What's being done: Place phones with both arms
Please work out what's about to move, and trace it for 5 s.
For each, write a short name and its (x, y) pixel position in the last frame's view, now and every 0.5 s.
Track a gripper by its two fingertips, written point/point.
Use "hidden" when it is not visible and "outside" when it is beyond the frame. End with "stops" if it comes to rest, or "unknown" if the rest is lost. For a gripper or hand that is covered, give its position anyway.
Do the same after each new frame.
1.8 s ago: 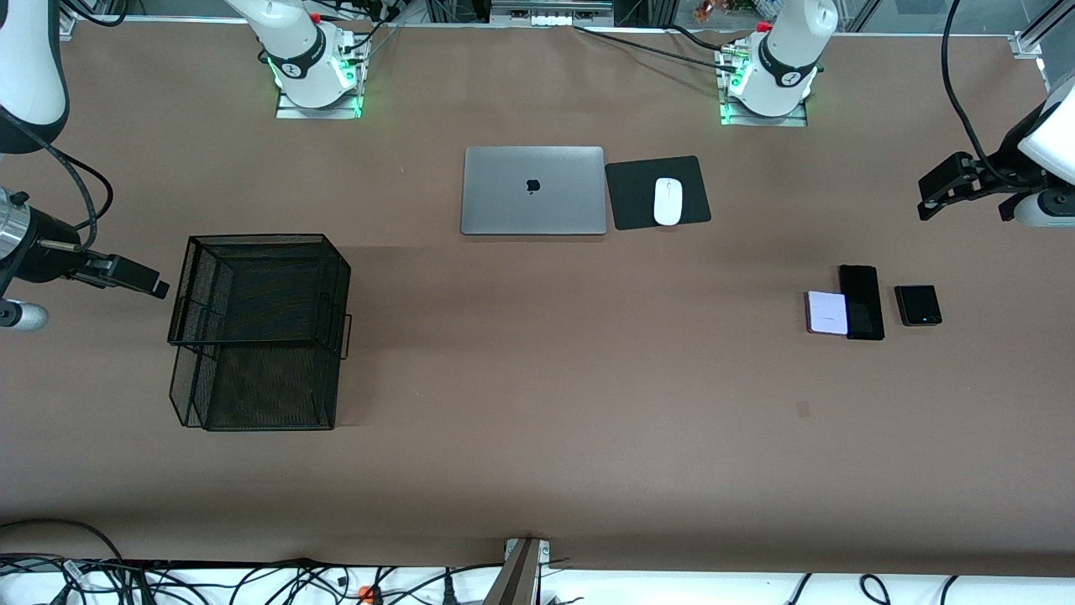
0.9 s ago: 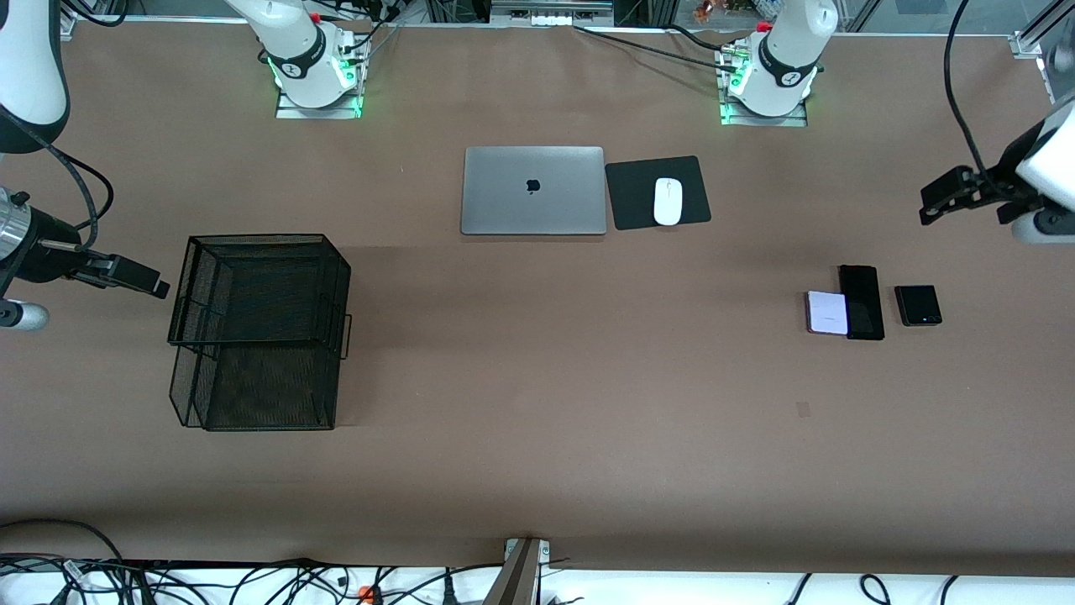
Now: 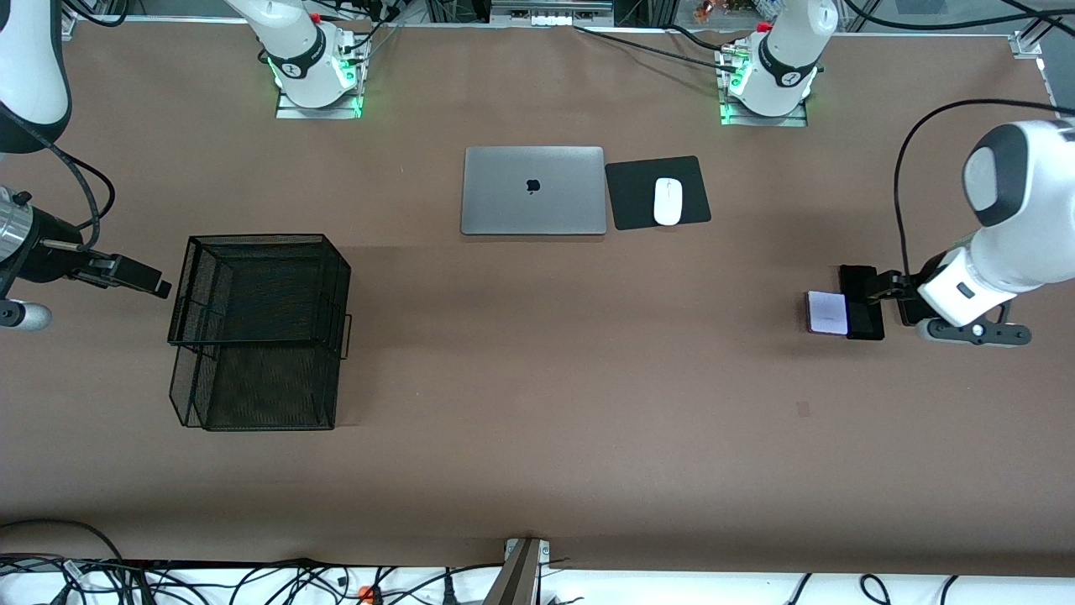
robot's left gripper: (871, 298)/(927, 302) (843, 298)/(893, 305) (846, 298)/(894, 306) (825, 309)/(870, 319) (813, 319)/(857, 329) (807, 323)/(850, 333) (795, 325)/(836, 331) (790, 324)/(831, 333) (793, 319)/(833, 334) (800, 307)/(839, 324) (801, 302)/(841, 317)

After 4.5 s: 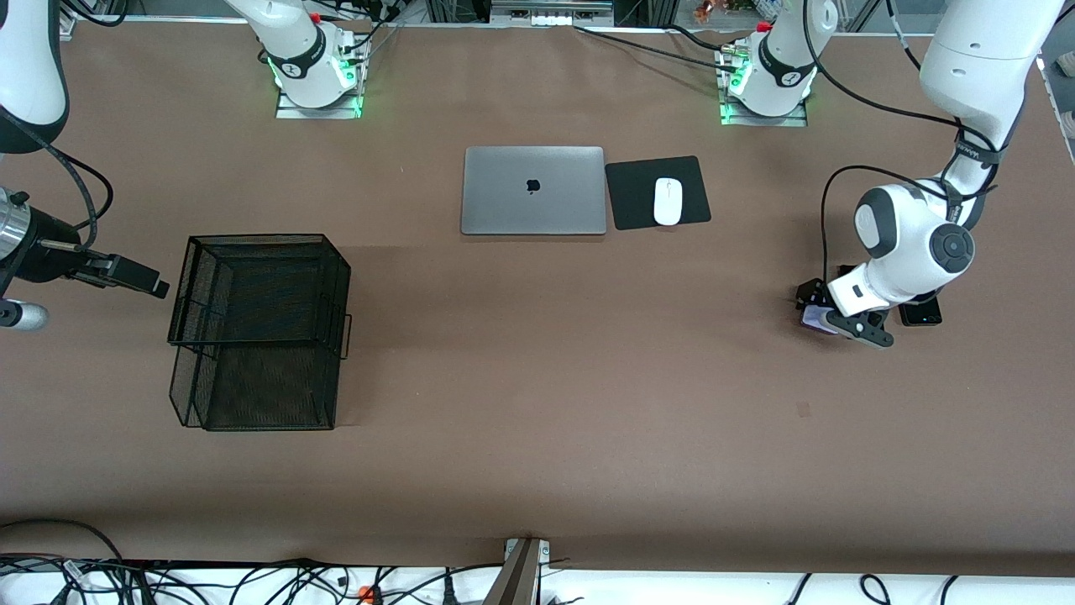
lavender folded phone: (825, 313) (823, 313) (822, 314) (821, 316) (819, 322) (818, 331) (726, 327) (650, 319) hidden hidden hidden
robot's left gripper: (800, 307)/(839, 324) (801, 302)/(841, 317) (799, 307)/(837, 319) (800, 311)/(836, 319) (800, 313)/(835, 321) (793, 326)/(831, 332) (710, 329)/(749, 329) (608, 313)/(647, 308) (546, 309)/(584, 303) (532, 320)/(569, 313) (530, 332)/(566, 326)

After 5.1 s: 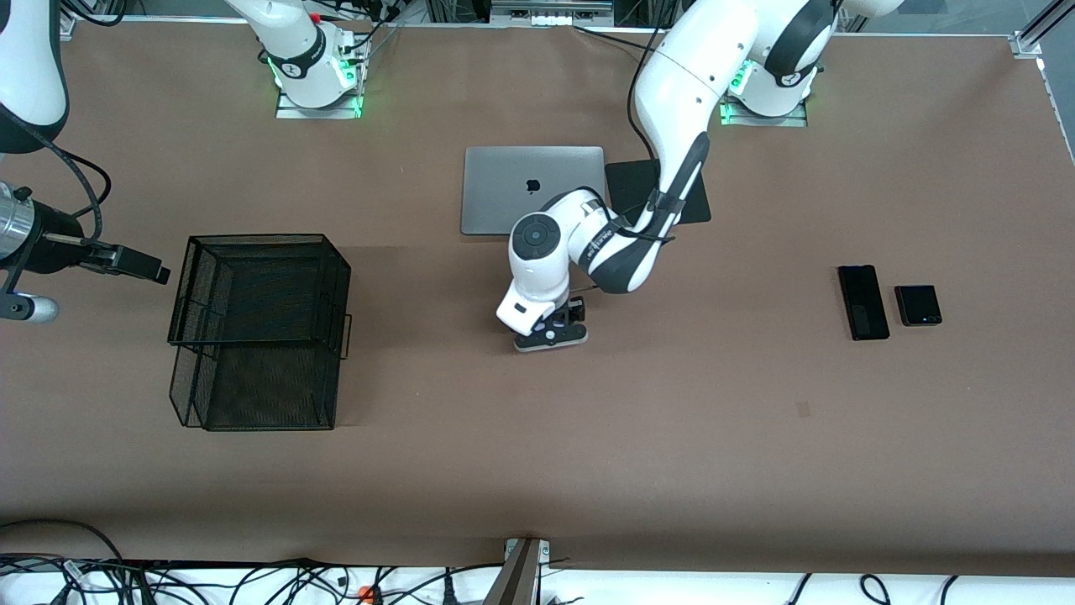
lavender folded phone: hidden hidden hidden (546, 321) (546, 321) (546, 321) (546, 321) (546, 321) (546, 321) (546, 321) (521, 325)
robot's left gripper: (527, 331)/(564, 325) (517, 321)/(559, 315) (541, 330)/(586, 322) (633, 327)/(685, 325) (779, 337)/(834, 344) (881, 347)/(937, 353) (892, 327)/(942, 330) (862, 310)/(909, 313) (852, 304)/(896, 306) (852, 305)/(895, 304) (840, 311)/(882, 308)
robot's right gripper: (109, 267)/(164, 277) (109, 267)/(164, 277) (109, 267)/(164, 277) (157, 267)/(214, 273) (337, 309)/(391, 307) (477, 330)/(526, 324) (519, 325)/(564, 319) stops

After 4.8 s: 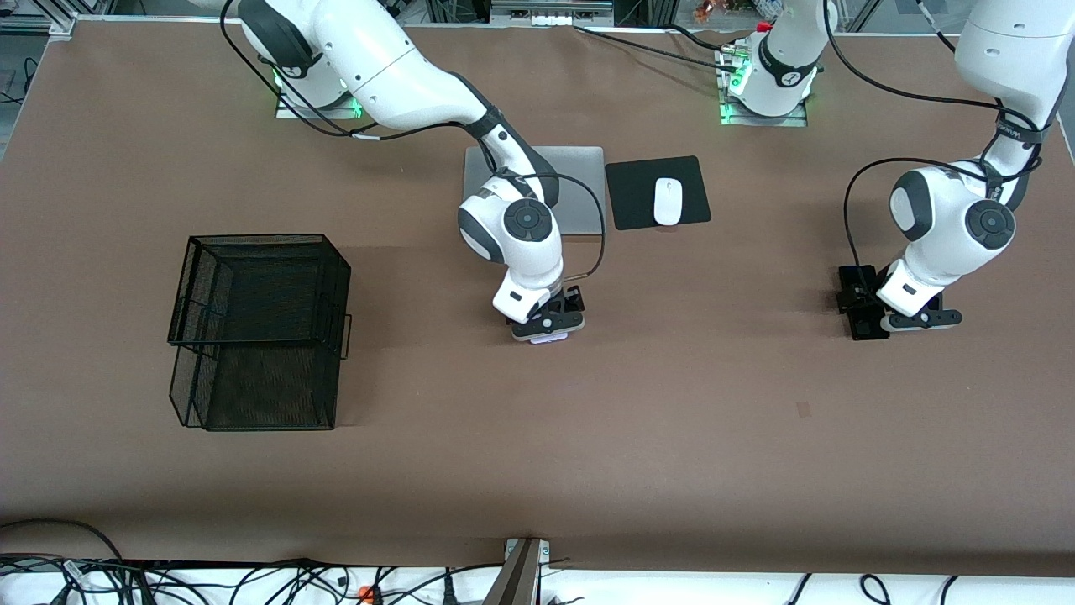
lavender folded phone: (546, 321) (485, 330) (423, 339) (342, 331) (223, 292) (203, 271) (215, 271) (218, 278) stops
long black smartphone: (862, 302) (863, 302) (864, 302) (865, 303) (866, 304) (866, 304) (867, 309) (842, 327) (750, 331) (647, 327) (579, 320)
robot's left gripper: (842, 310)/(884, 307) (840, 312)/(882, 309) (843, 311)/(885, 308) (847, 310)/(889, 306) (846, 311)/(886, 307) (849, 312)/(883, 307) (846, 317)/(879, 311) (828, 336)/(865, 331) (739, 341)/(777, 339) (622, 334)/(658, 328) (557, 328)/(595, 327)
robot's right gripper: (525, 327)/(567, 319) (527, 329)/(563, 322) (468, 354)/(509, 353) (286, 336)/(336, 343) (174, 290)/(224, 297) (185, 263)/(228, 270) (201, 268)/(241, 276) (196, 271)/(238, 280) (176, 278)/(225, 288) (170, 270)/(219, 282) (186, 283)/(235, 294)

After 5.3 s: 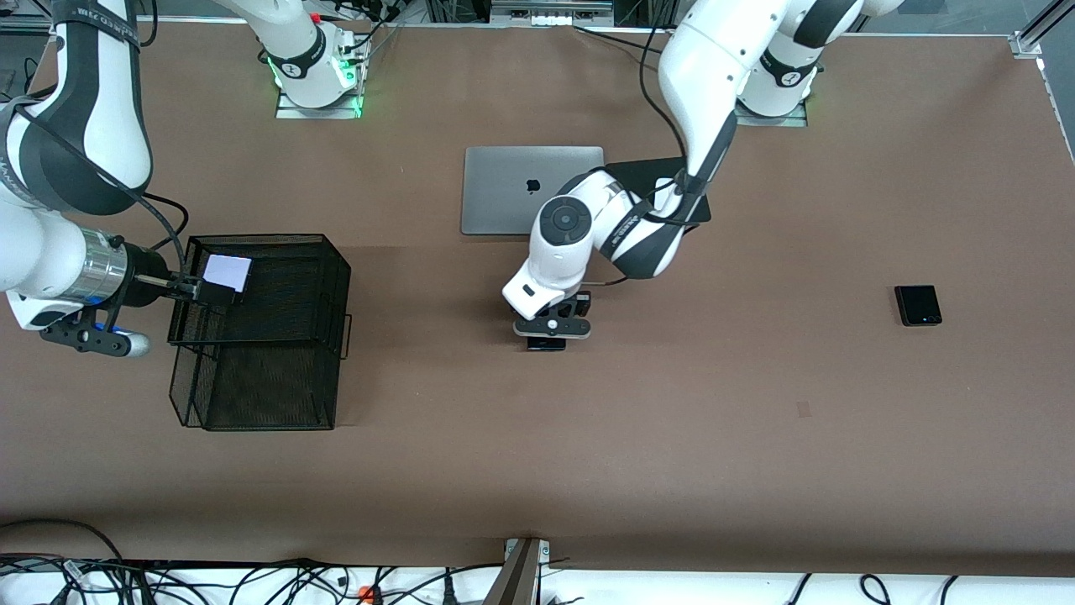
long black smartphone: (546, 314) (546, 316) (546, 316) (546, 316) (546, 316) (546, 316) (546, 316) (546, 316) (546, 316) (489, 321) (426, 327)
robot's left gripper: (526, 315)/(563, 317) (528, 318)/(563, 320) (517, 320)/(560, 323) (573, 342)/(620, 340) (683, 347)/(733, 347) (825, 347)/(878, 347) (912, 343)/(964, 346) (915, 324)/(960, 325) (908, 314)/(950, 314) (902, 309)/(944, 308) (898, 311)/(939, 309)
robot's right gripper: (187, 288)/(236, 299) (187, 289)/(236, 299) (188, 288)/(237, 299) (225, 296)/(276, 302) (396, 314)/(447, 315) (512, 327)/(558, 327) (528, 325)/(571, 323) (526, 327)/(569, 324) (525, 325)/(567, 321) (527, 326)/(562, 323) (462, 337)/(503, 340)

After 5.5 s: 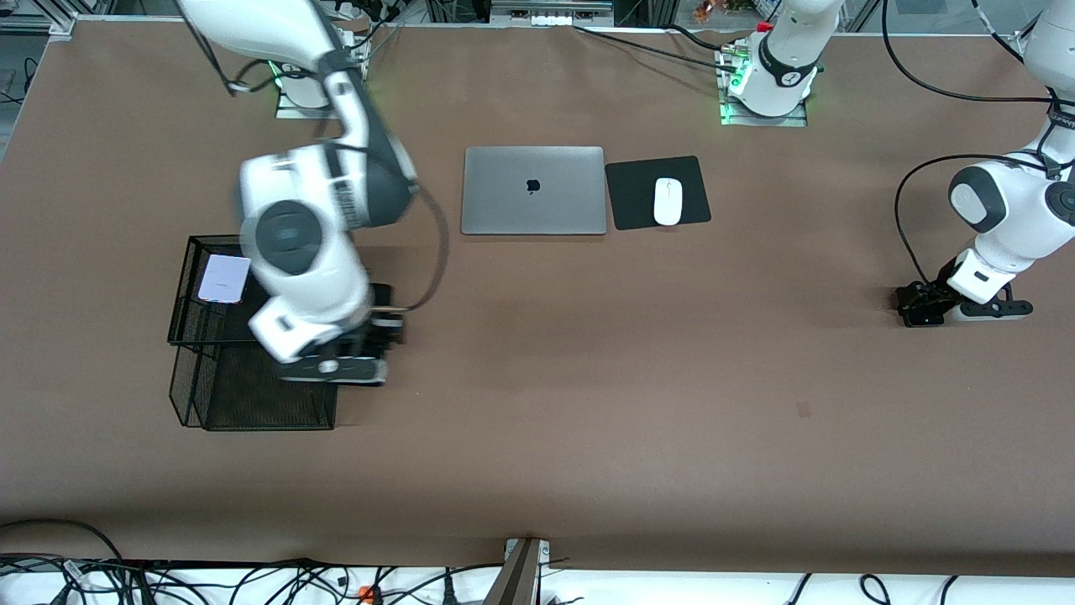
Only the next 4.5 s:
long black smartphone: (368, 333) (284, 291) (284, 262) (288, 263) (287, 275) (286, 286) stops
small black folded phone: (920, 306) (923, 315) (897, 335) (842, 351) hidden hidden hidden hidden (578, 331) (578, 331)
robot's left gripper: (902, 312)/(937, 311) (904, 317)/(938, 316) (889, 346)/(925, 345) (779, 356)/(816, 359) (661, 349)/(698, 349) (579, 335)/(615, 334) (553, 335)/(588, 334) (547, 337)/(590, 335) (594, 353)/(640, 346) (706, 362)/(758, 354)
robot's right gripper: (338, 341)/(385, 344) (253, 298)/(296, 301) (268, 267)/(307, 271) (270, 265)/(308, 269) (266, 272)/(304, 278) (251, 282)/(299, 288) (247, 287)/(297, 293) (255, 294)/(304, 301) (278, 301)/(326, 308) (401, 325)/(450, 335)

